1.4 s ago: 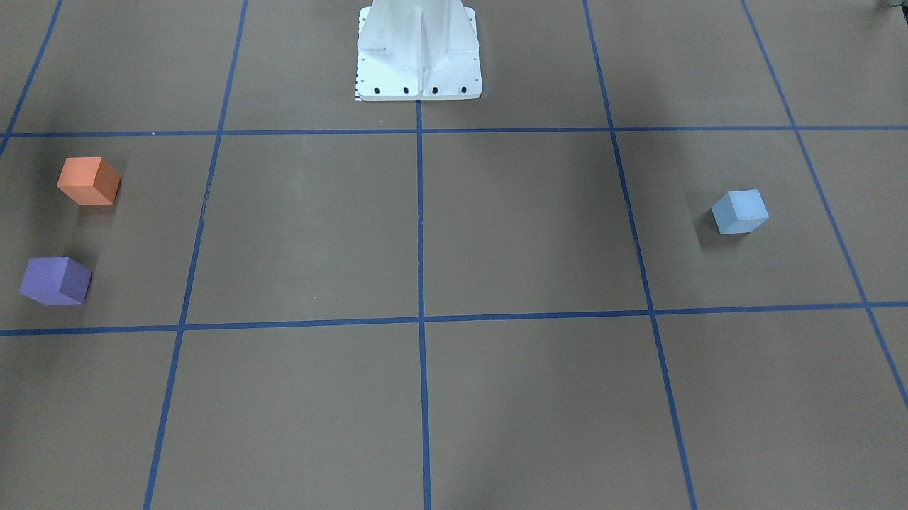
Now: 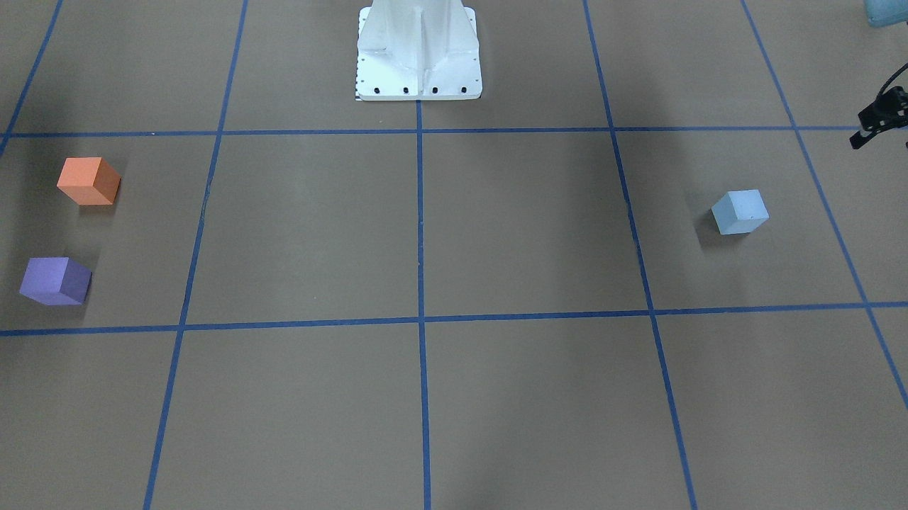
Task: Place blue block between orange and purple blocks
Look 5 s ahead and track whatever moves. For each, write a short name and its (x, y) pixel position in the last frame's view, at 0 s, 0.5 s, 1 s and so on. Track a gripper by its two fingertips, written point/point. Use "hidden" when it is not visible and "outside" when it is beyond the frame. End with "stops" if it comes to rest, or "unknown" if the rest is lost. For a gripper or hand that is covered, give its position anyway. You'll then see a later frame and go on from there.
light blue block: (739, 213) (739, 213) (739, 213) (731, 212) (698, 212) (664, 211) (526, 192) (431, 194) (370, 209) (338, 217) (338, 217)
robot's left gripper: (904, 149)/(852, 144) (803, 179)/(755, 179) (776, 203)/(730, 207) (766, 214)/(722, 218) (753, 213)/(711, 217) (701, 211)/(674, 214) (527, 185)/(498, 187) (413, 210)/(381, 215) (358, 219)/(326, 222) (360, 209)/(311, 213) (375, 172)/(321, 176)
robot's right gripper: outside outside outside outside outside outside outside outside outside (13, 186)/outside (112, 203)/(64, 222)

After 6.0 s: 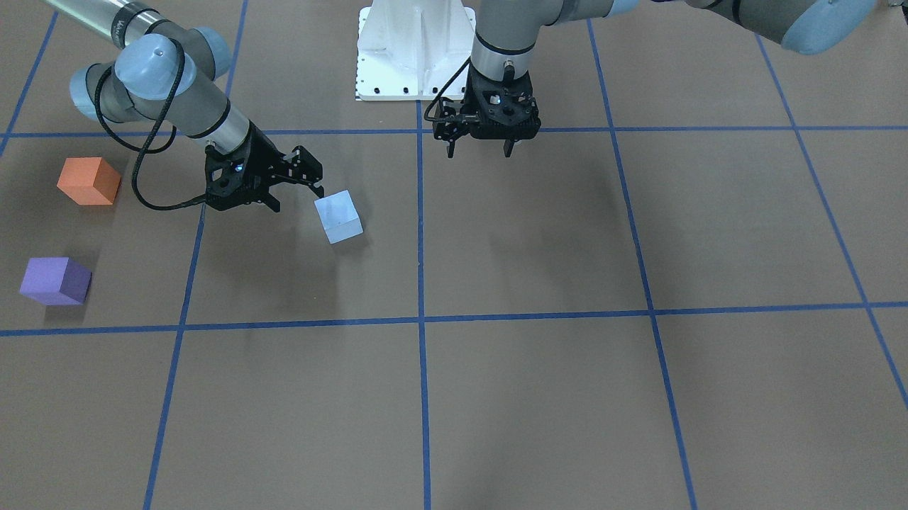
light blue block: (338, 217) (338, 217) (338, 217) (338, 217) (338, 217) (244, 219) (137, 222) (112, 223) (92, 224) (71, 225) (72, 224)
robot's right gripper: (322, 195)/(281, 209) (350, 196)/(310, 211) (355, 198)/(315, 214) (360, 201)/(321, 219) (359, 212)/(322, 230) (341, 219)/(311, 233) (174, 226)/(139, 229) (76, 215)/(44, 215) (77, 224)/(45, 224) (95, 227)/(63, 228) (99, 228)/(67, 229)

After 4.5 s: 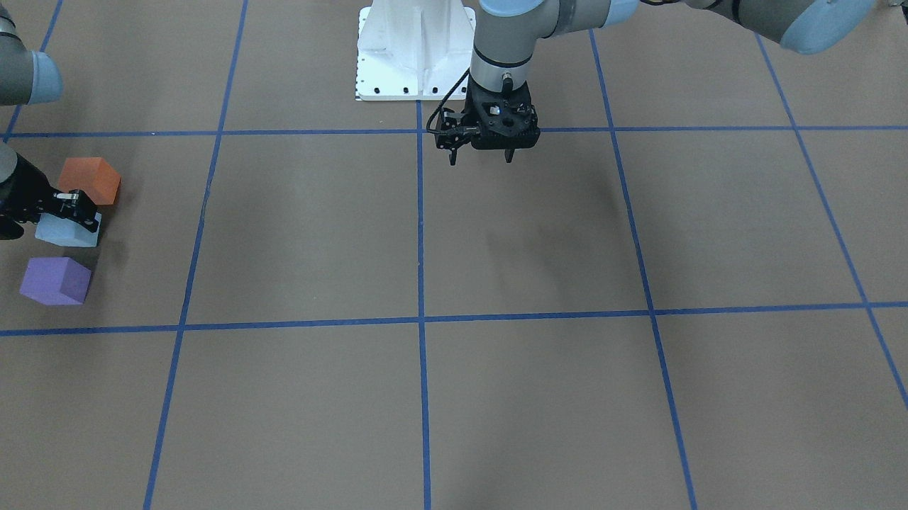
robot's left gripper: (505, 161)/(454, 163) (504, 160)/(454, 163) (504, 160)/(453, 163) (504, 160)/(453, 163) (548, 168)/(496, 168) (700, 171)/(642, 165) (882, 186)/(820, 171) outside/(891, 167) outside outside outside
robot's right gripper: (95, 227)/(63, 228) (99, 228)/(67, 229) (105, 222)/(54, 225) (50, 188)/outside outside outside outside outside outside outside outside

